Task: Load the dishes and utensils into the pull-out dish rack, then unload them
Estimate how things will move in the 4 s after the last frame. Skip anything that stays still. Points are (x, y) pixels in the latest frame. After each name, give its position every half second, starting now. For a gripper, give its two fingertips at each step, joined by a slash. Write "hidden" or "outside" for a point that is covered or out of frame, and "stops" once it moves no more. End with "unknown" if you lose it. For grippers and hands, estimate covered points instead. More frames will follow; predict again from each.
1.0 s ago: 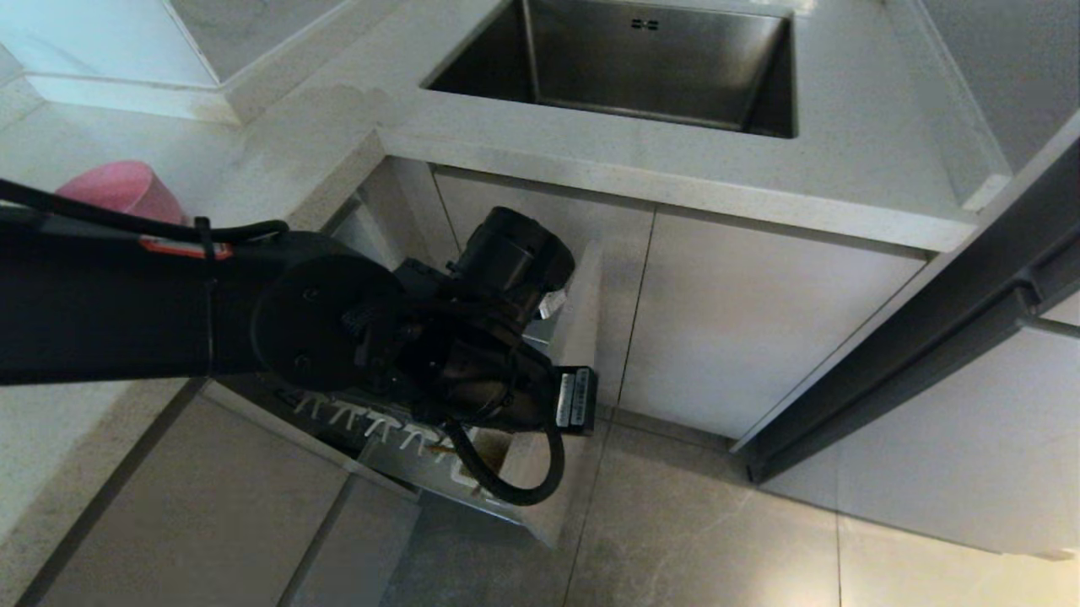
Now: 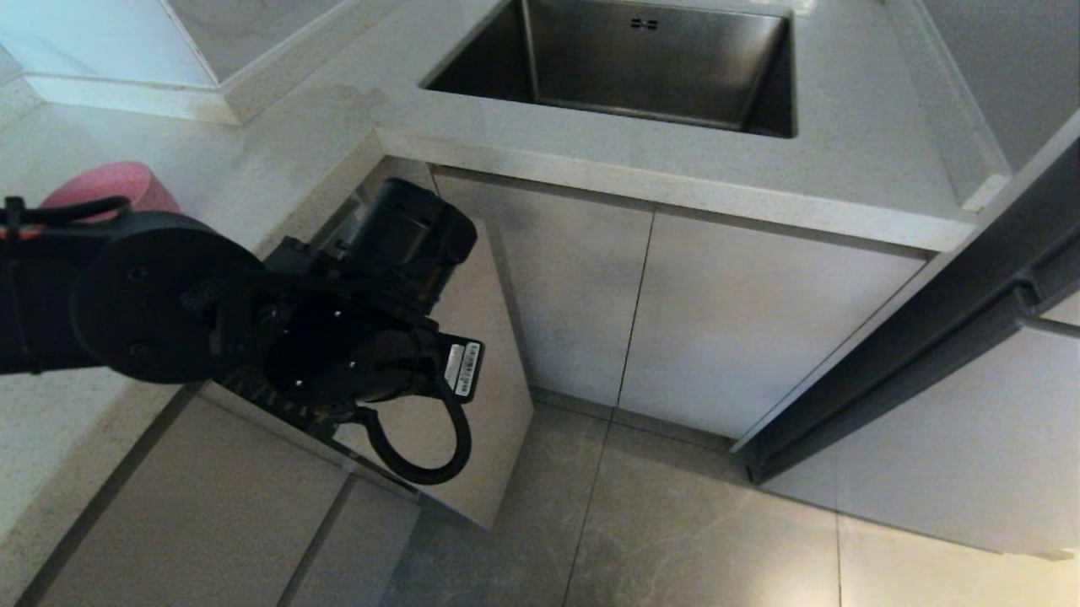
pull-out dish rack drawer: (402, 366) (376, 359) (349, 352) (340, 349) stops
robot's left gripper: (437, 358)/(442, 359) (346, 359)/(351, 360) (312, 337)/(317, 338) (172, 240)/(179, 239) outside outside outside stops

